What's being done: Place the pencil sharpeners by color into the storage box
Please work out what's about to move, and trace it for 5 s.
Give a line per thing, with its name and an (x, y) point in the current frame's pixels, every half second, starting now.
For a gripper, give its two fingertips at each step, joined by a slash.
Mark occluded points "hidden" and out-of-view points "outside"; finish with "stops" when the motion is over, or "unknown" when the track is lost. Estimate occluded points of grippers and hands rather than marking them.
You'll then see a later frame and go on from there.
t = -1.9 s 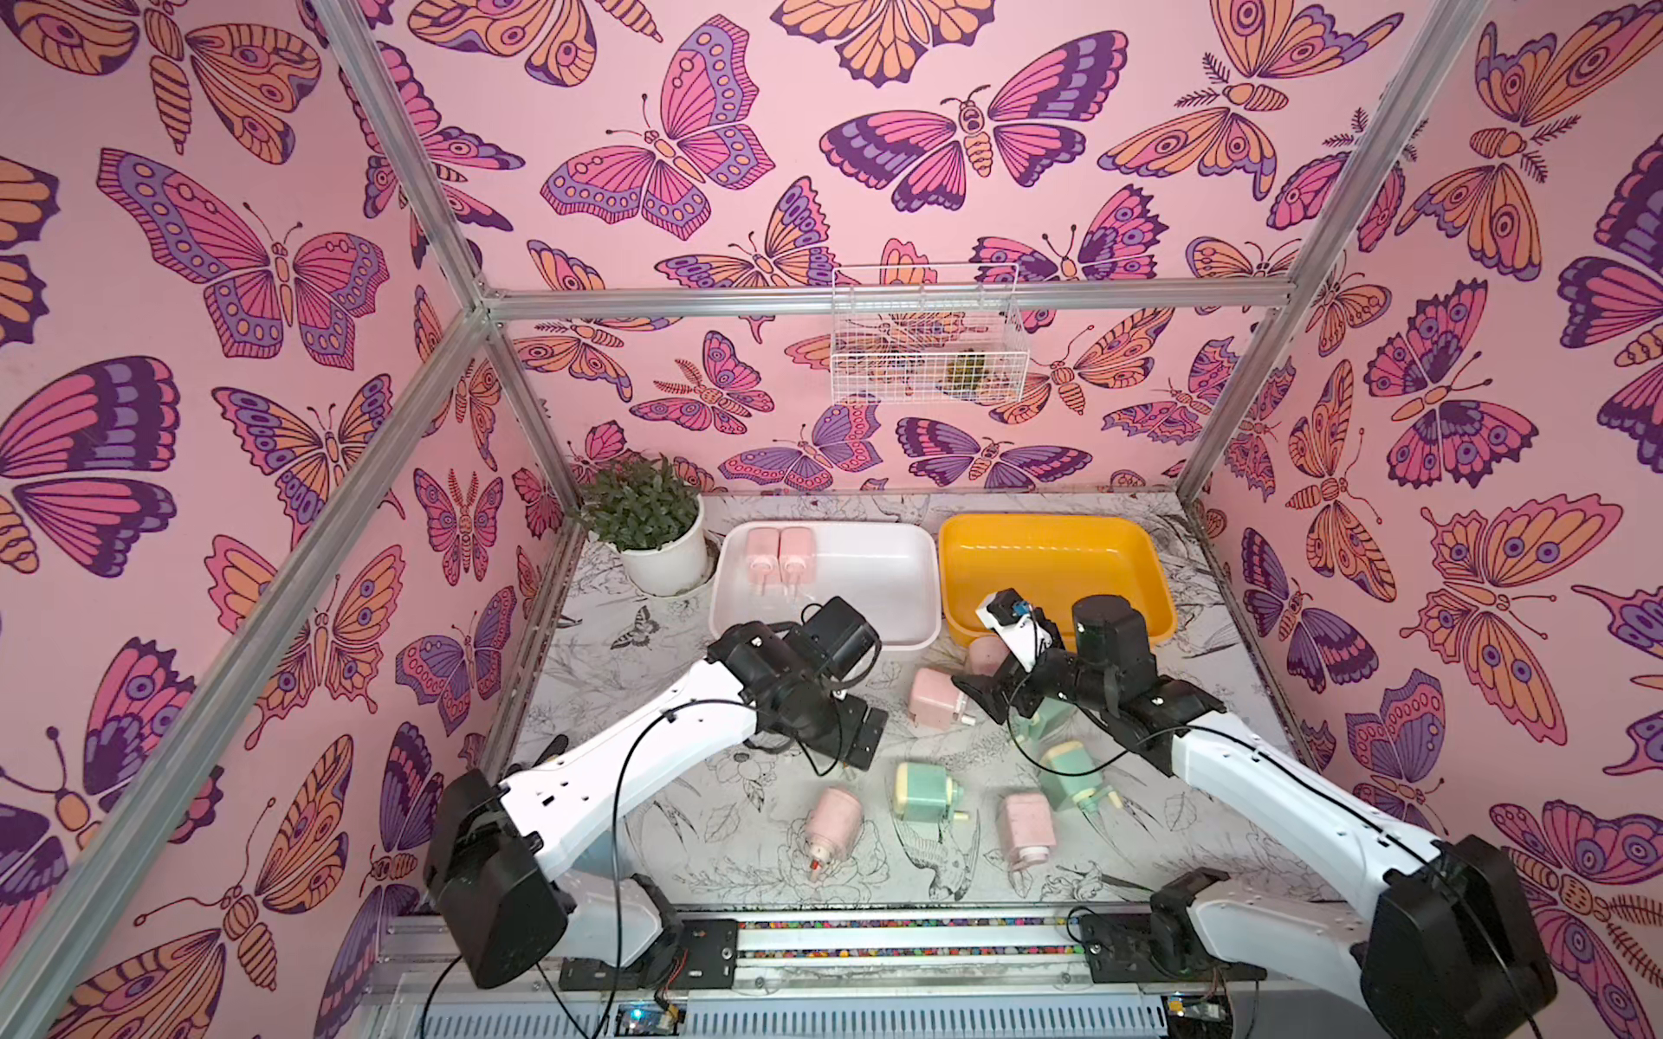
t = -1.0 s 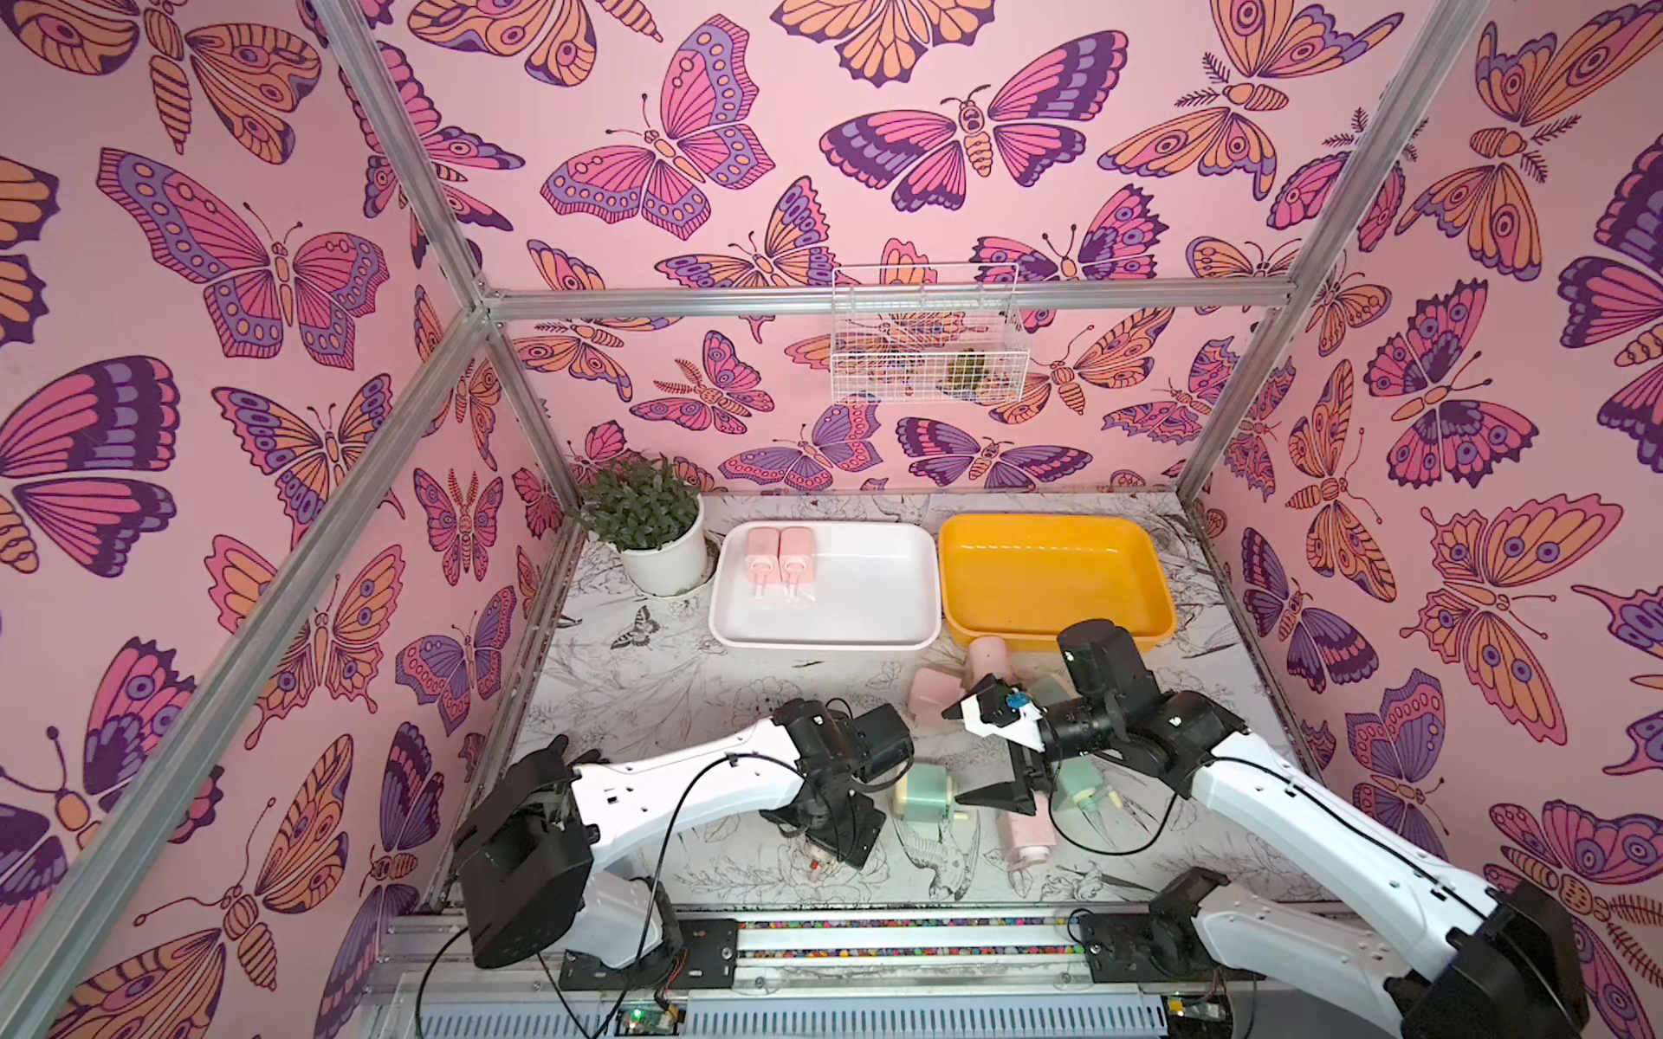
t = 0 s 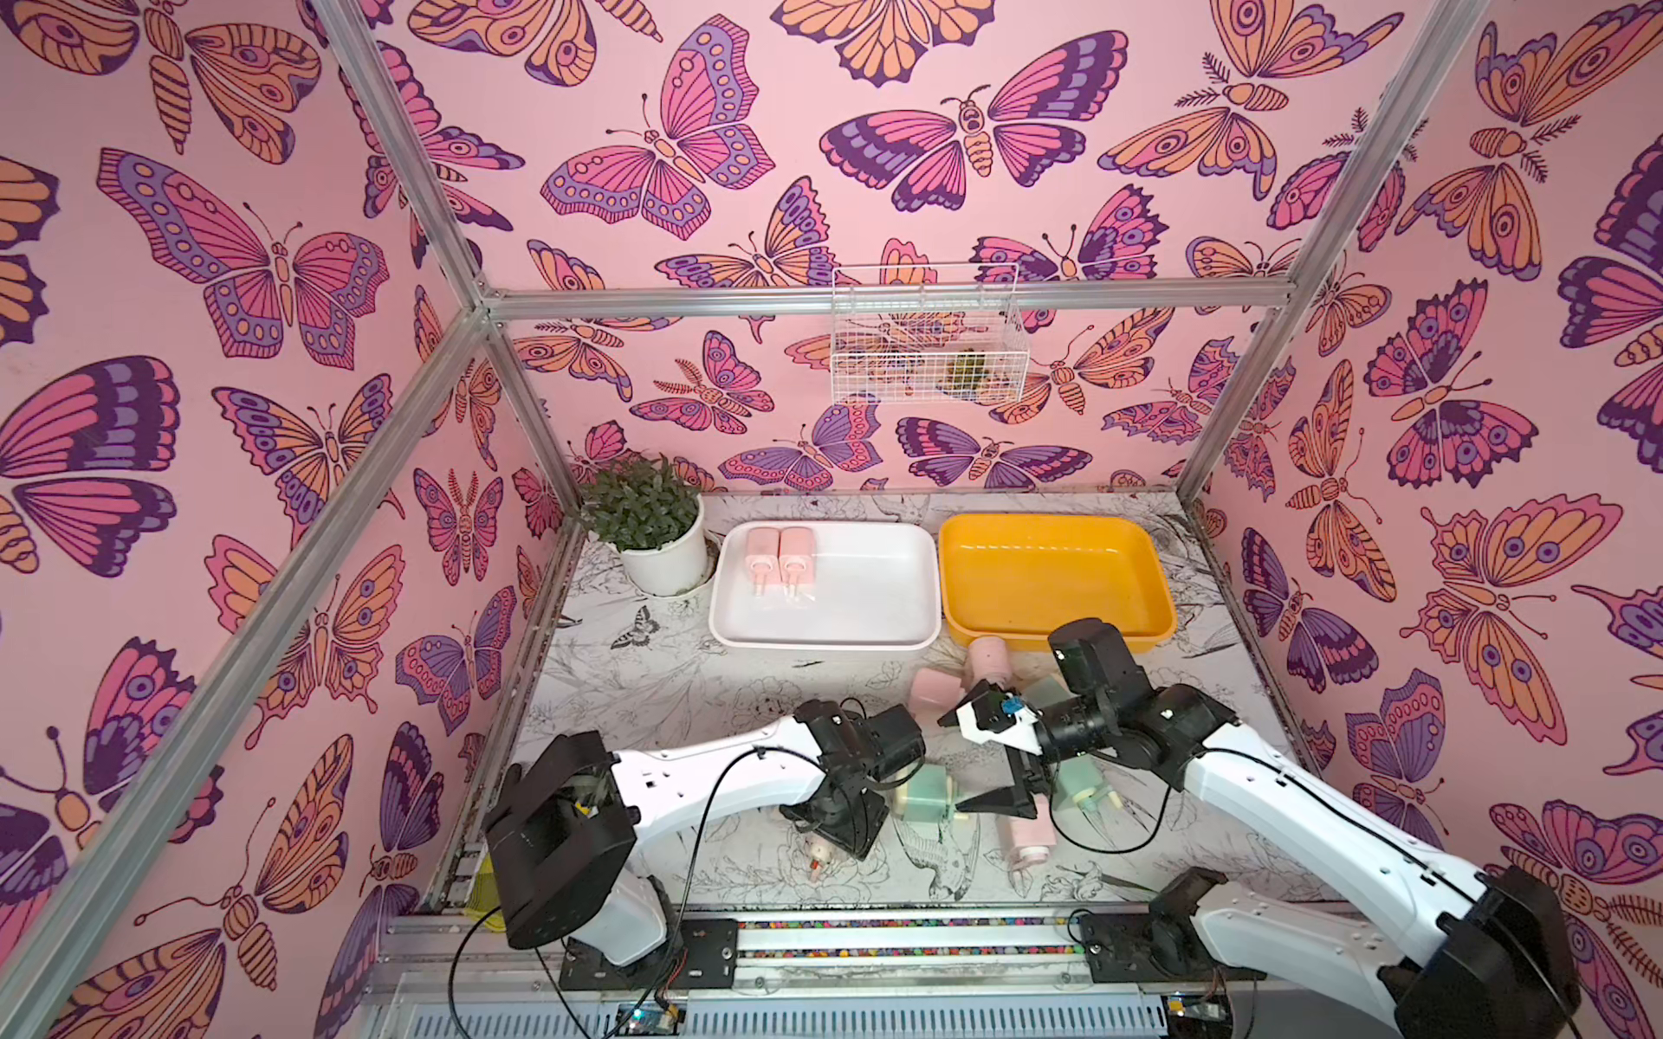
pink round pencil sharpener: (831, 826) (831, 826) (831, 826) hidden hidden (860, 566) (853, 564) (842, 558) stops
robot's left gripper: (812, 814)/(858, 841) (813, 820)/(852, 843) (828, 806)/(868, 830) (824, 675)/(869, 690) (826, 601)/(868, 607) (841, 571)/(878, 578) (838, 566)/(872, 573) (824, 562)/(858, 567) stops
robot's right gripper: (959, 808)/(940, 726) (955, 798)/(941, 717) (950, 785)/(943, 706) (935, 743)/(945, 667) (923, 668)/(961, 611) (933, 627)/(984, 583) (951, 619)/(1008, 576) (965, 626)/(1024, 584) (970, 614)/(1033, 573) stops

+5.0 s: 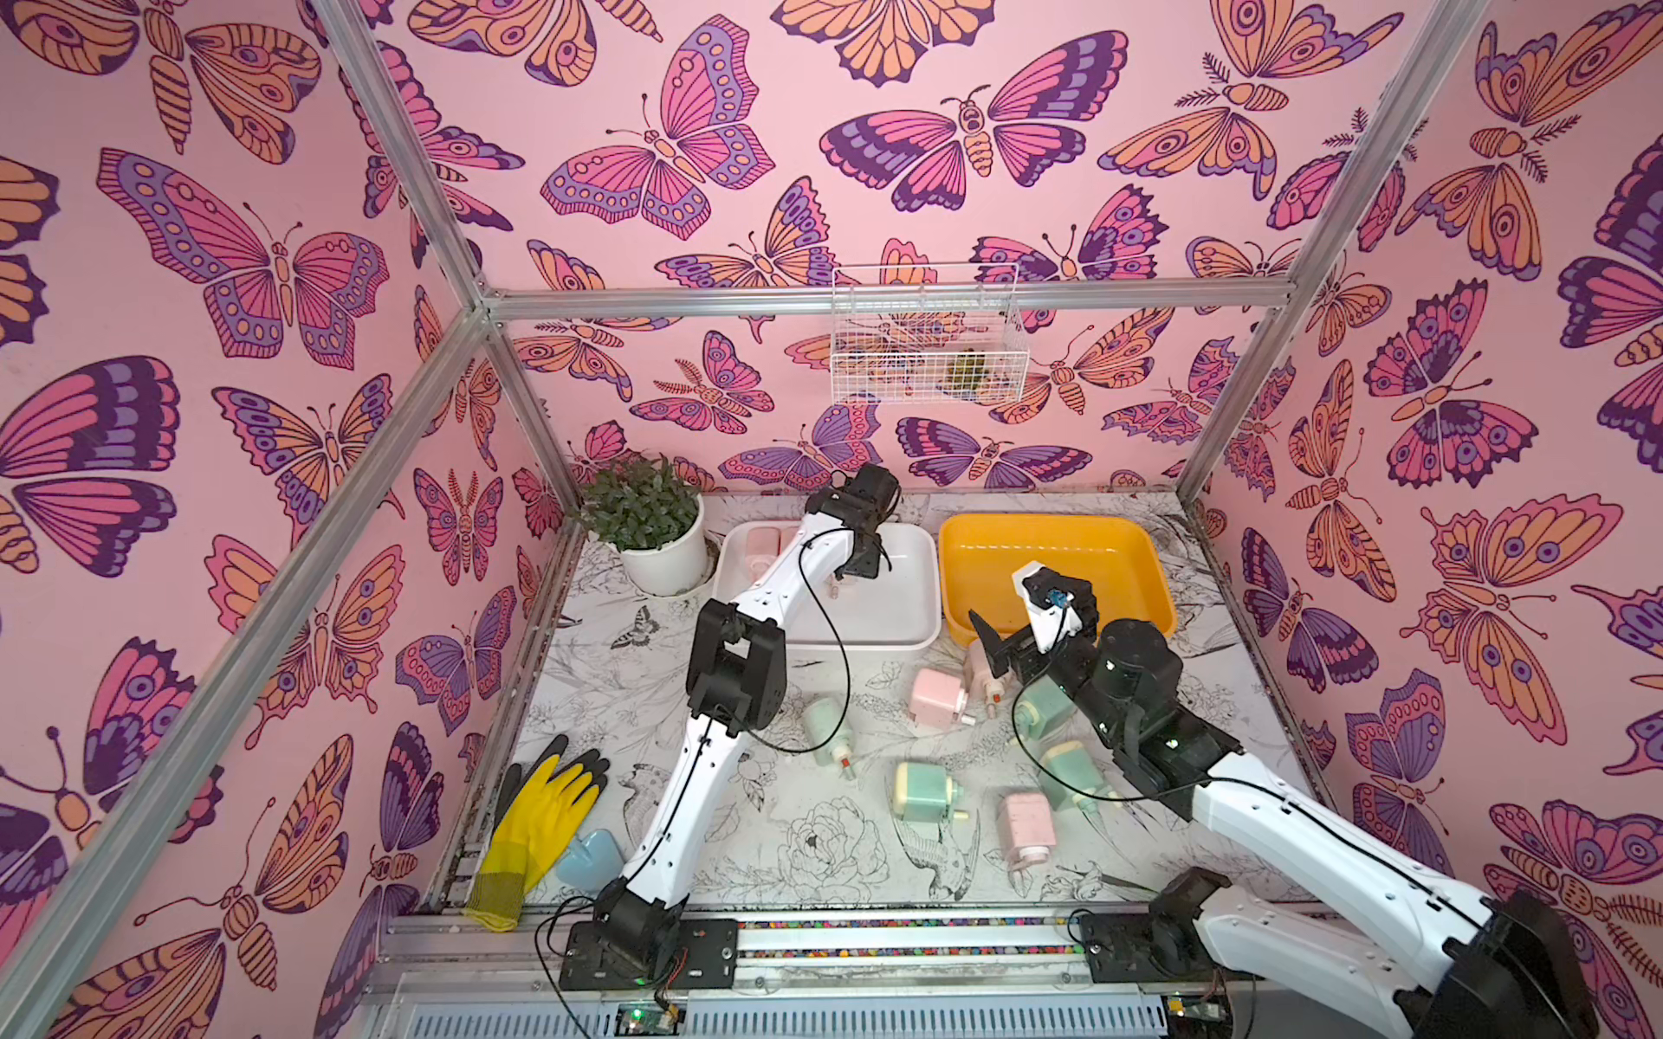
robot's left gripper: (822, 558)/(862, 565) (824, 558)/(860, 564) (824, 544)/(861, 552) (828, 548)/(862, 556) (829, 541)/(857, 548) (813, 536)/(851, 546) (817, 533)/(871, 550) (807, 570)/(873, 582) (773, 596)/(841, 600) (742, 609)/(810, 601) (734, 619)/(802, 610)
robot's right gripper: (970, 614)/(1033, 573) (969, 616)/(1031, 574) (968, 616)/(1029, 574) (968, 616)/(1030, 574) (966, 618)/(1026, 575) (962, 622)/(1021, 578) (954, 627)/(1011, 587) (935, 706)/(967, 652) (925, 714)/(946, 665) (926, 718)/(940, 674) (928, 716)/(937, 687)

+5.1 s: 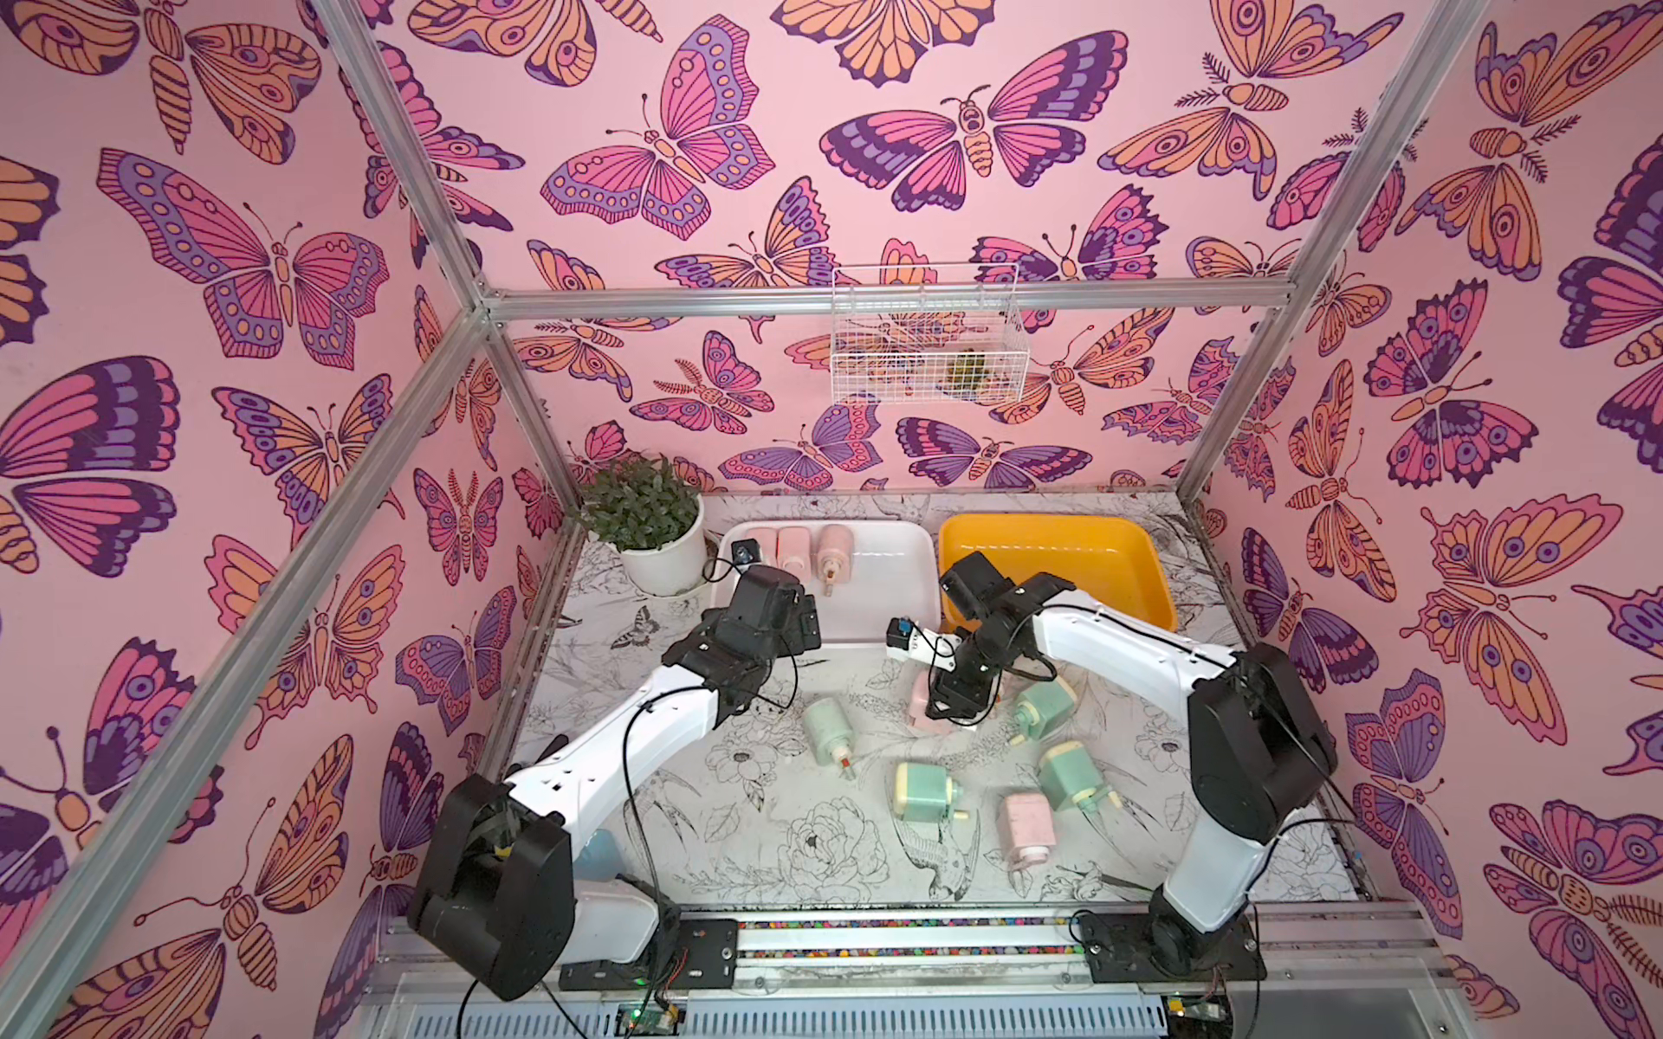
pink square pencil sharpener: (938, 696) (940, 698) (920, 661) (902, 590) hidden hidden hidden hidden hidden hidden hidden
robot's left gripper: (735, 617)/(803, 608) (738, 617)/(804, 606) (739, 616)/(805, 604) (732, 602)/(798, 590) (696, 594)/(760, 581) (683, 594)/(744, 576) (683, 603)/(742, 585) (686, 608)/(744, 590) stops
robot's right gripper: (929, 715)/(938, 684) (936, 720)/(944, 686) (923, 695)/(930, 657) (891, 593)/(917, 566) (884, 546)/(919, 535) (867, 538)/(903, 535) (858, 550)/(891, 549) stops

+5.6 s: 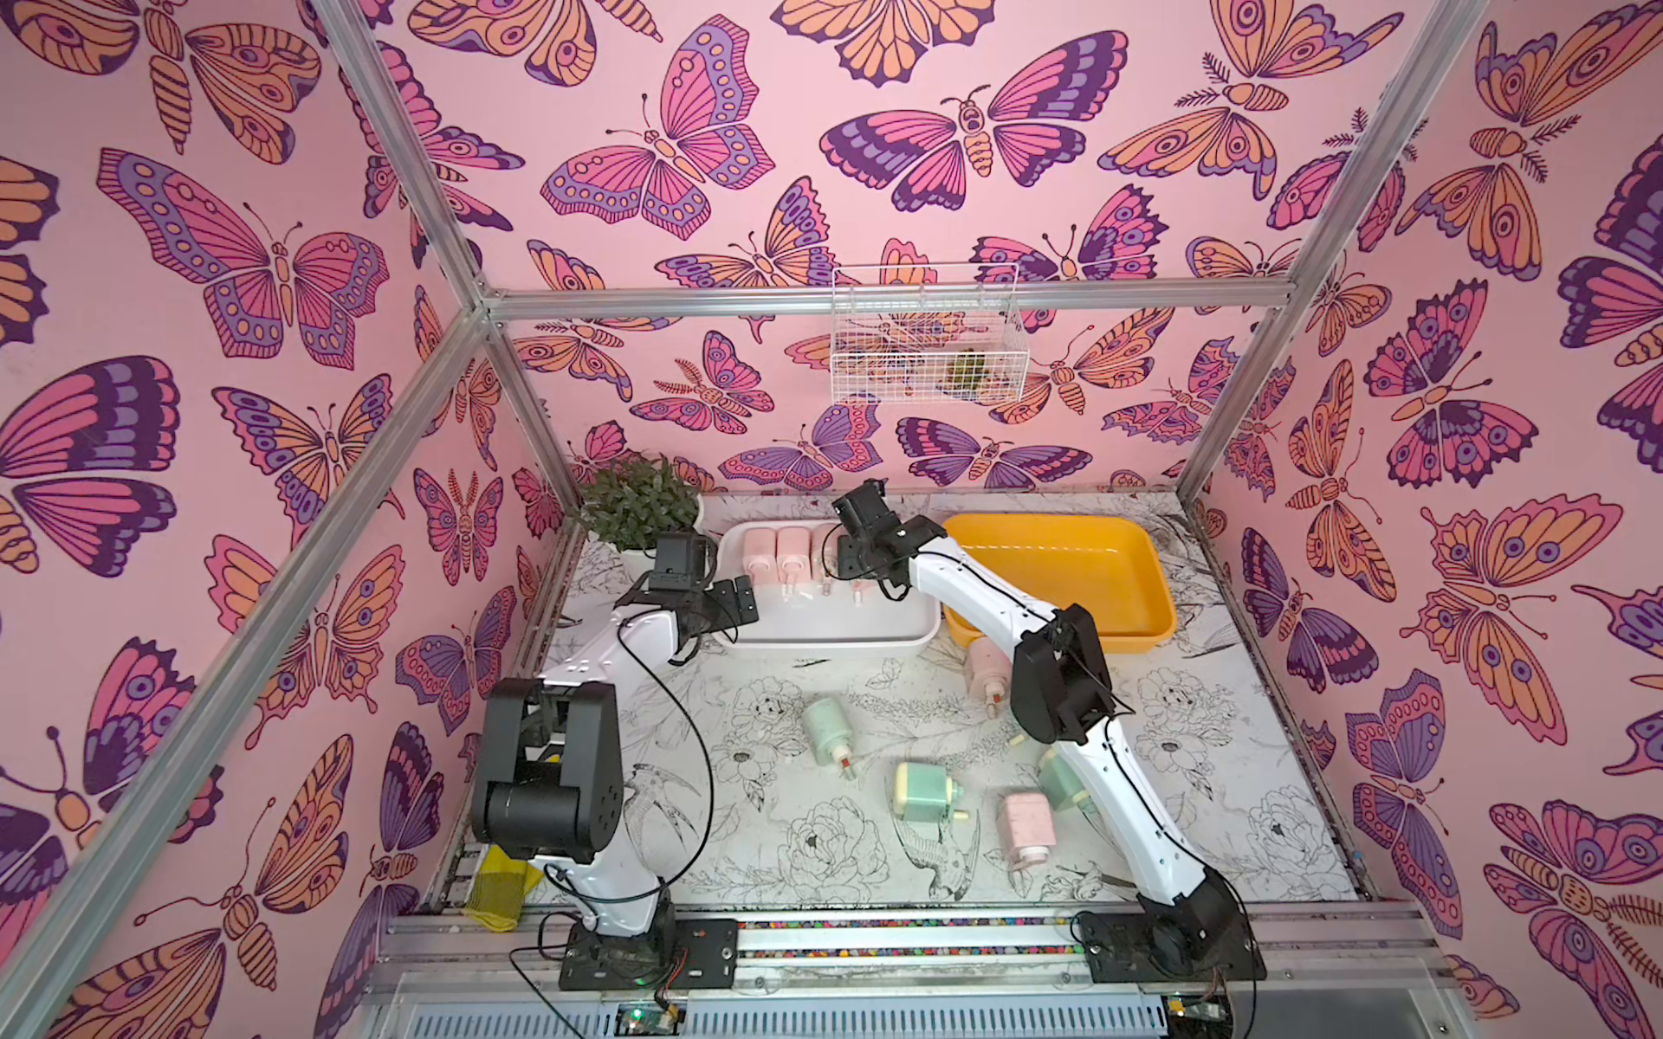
robot's left gripper: (692, 615)/(750, 601) (692, 615)/(750, 601) (691, 615)/(750, 601) (687, 617)/(746, 602) (690, 621)/(747, 607) (702, 642)/(739, 631) (711, 635)/(731, 630) stops
robot's right gripper: (846, 557)/(884, 557) (842, 555)/(886, 556) (854, 571)/(896, 569) (857, 565)/(882, 563) (852, 558)/(875, 557) (848, 568)/(877, 566) (859, 579)/(887, 576) (851, 570)/(876, 567) (859, 587)/(895, 582) (908, 565)/(963, 560) (955, 633)/(1019, 625)

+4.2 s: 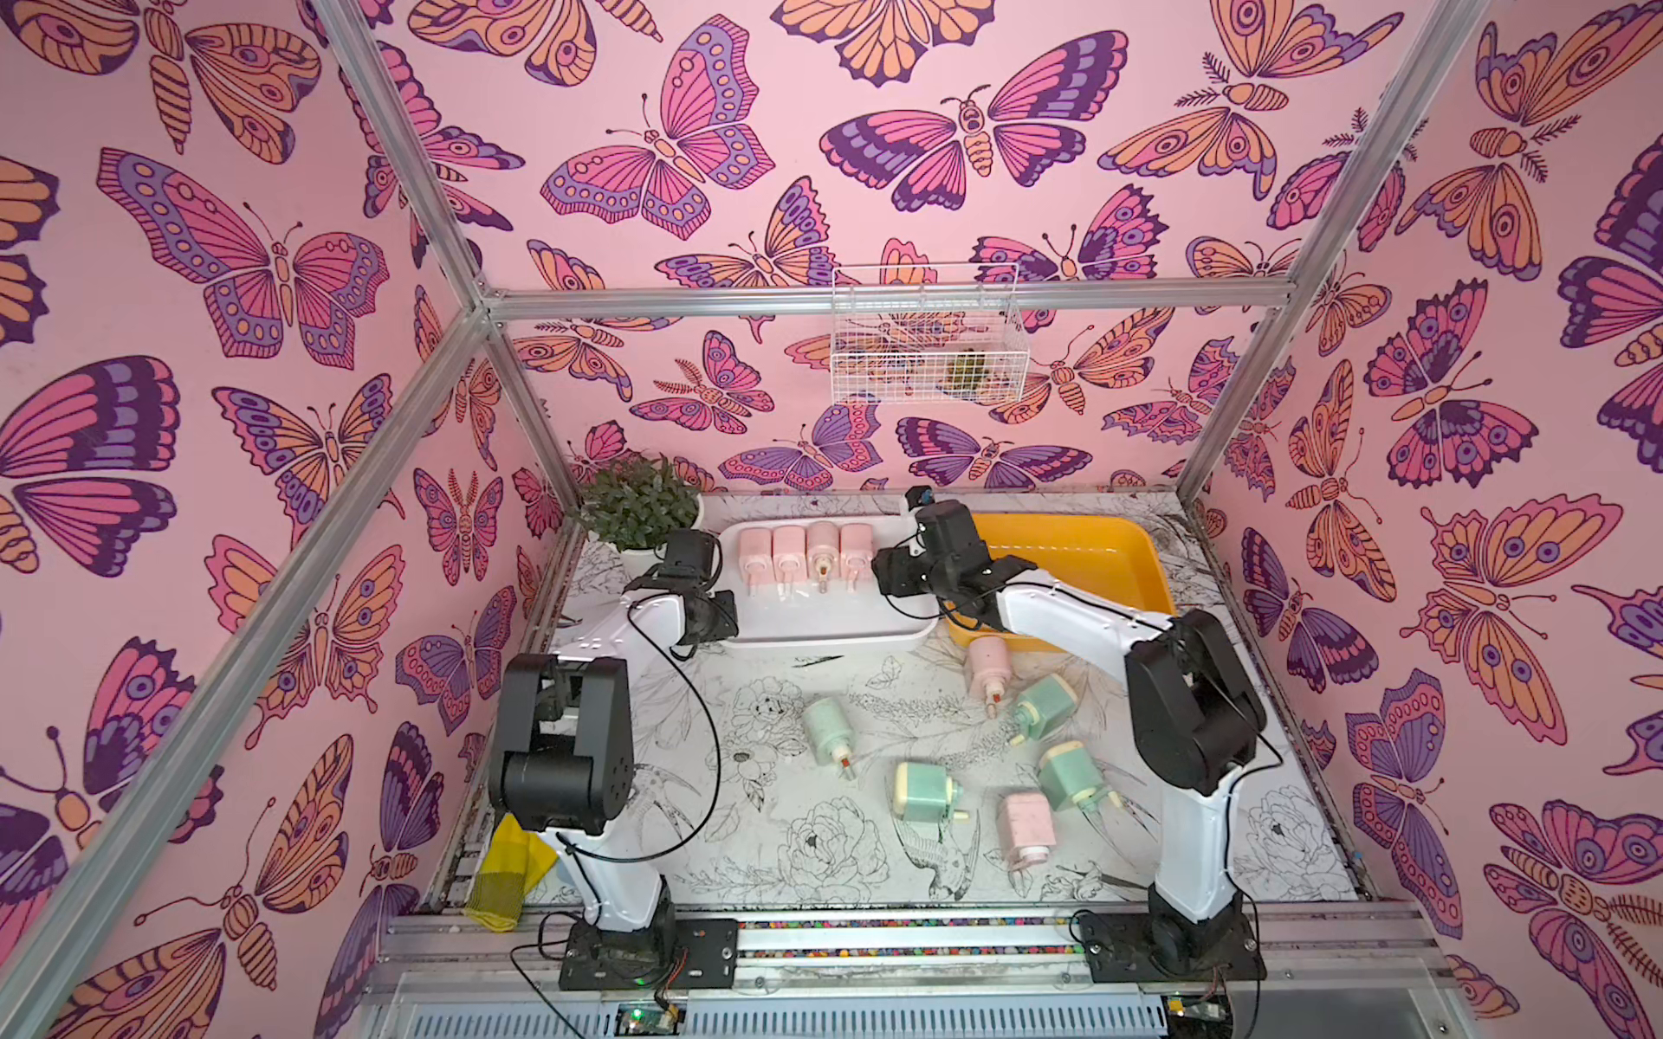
pink round pencil sharpener: (987, 668) (987, 668) (987, 668) (987, 668) (987, 668) (978, 657) (929, 601) (900, 571) (903, 558) stops
robot's right gripper: (872, 564)/(914, 559) (931, 593)/(994, 585) (963, 642)/(1026, 641) (963, 653)/(1017, 654) (966, 660)/(1008, 661) (968, 660)/(1007, 660) (910, 584)/(945, 583) (880, 559)/(914, 560) (886, 547)/(920, 548) stops

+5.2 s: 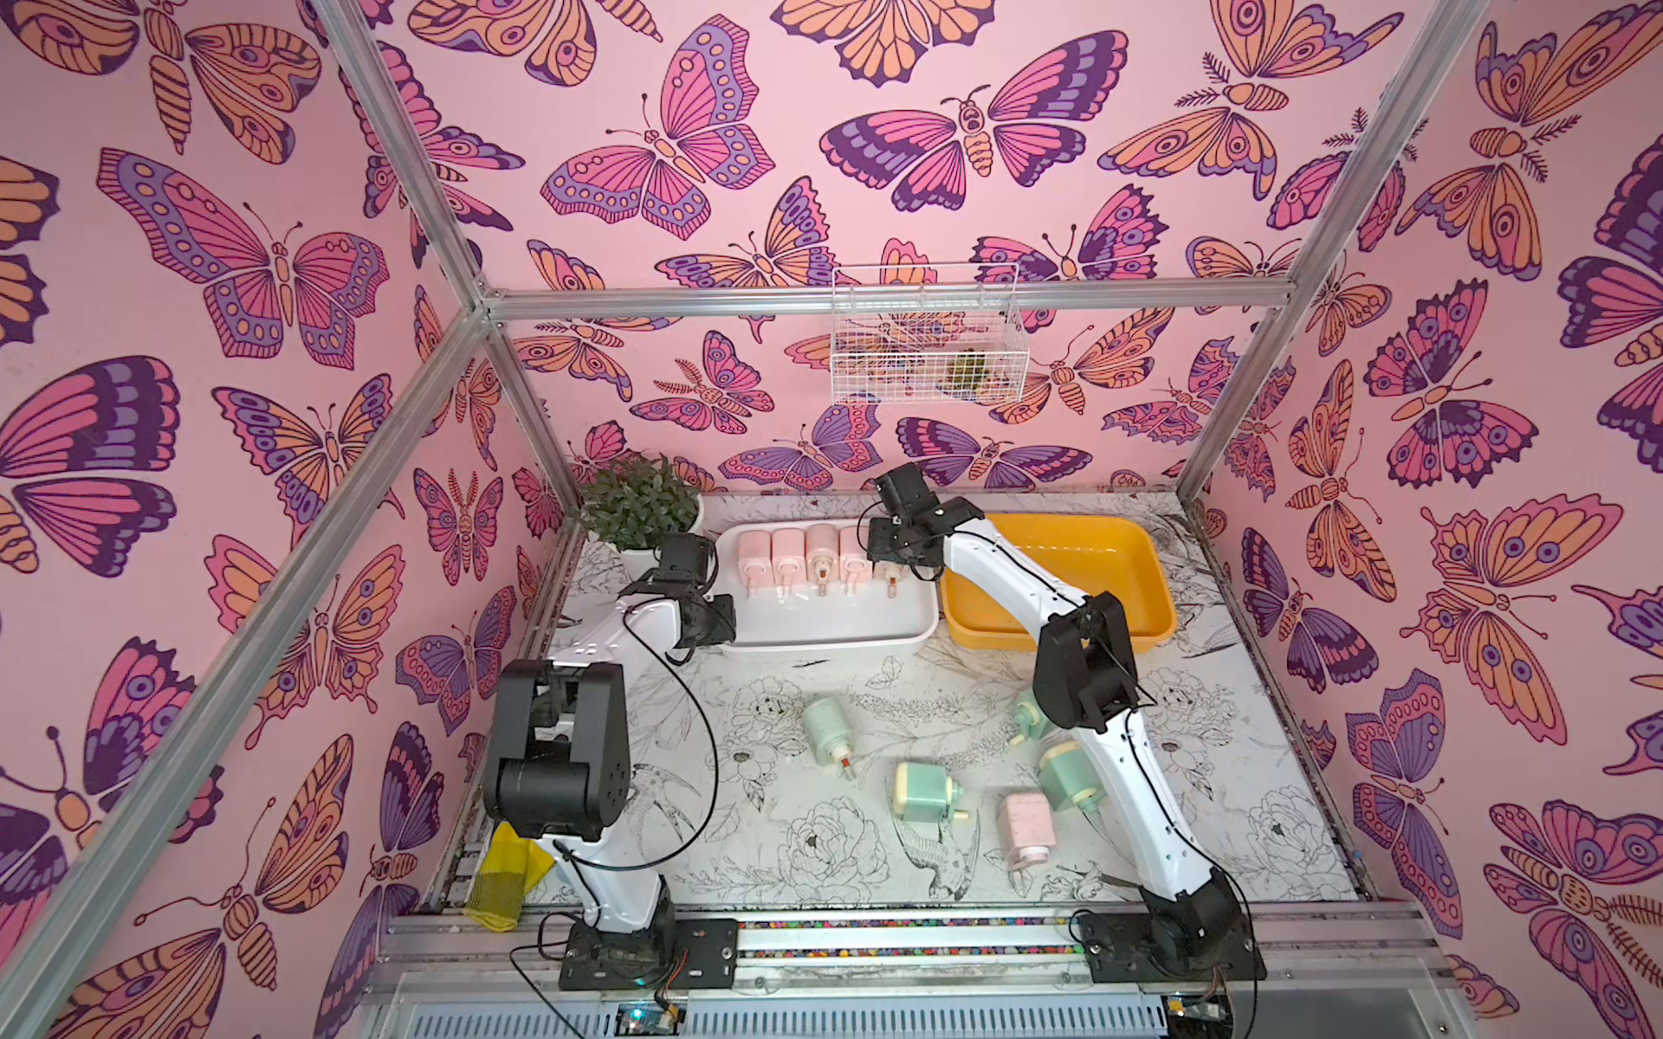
robot's right gripper: (872, 544)/(912, 548) (870, 536)/(913, 541) (870, 524)/(914, 531) (924, 546)/(978, 549) (975, 664)/(1046, 659) (992, 792)/(1066, 789) (995, 806)/(1063, 816) (994, 823)/(1058, 833) (1004, 823)/(1046, 828) (999, 803)/(1044, 804) (980, 696)/(1022, 698)

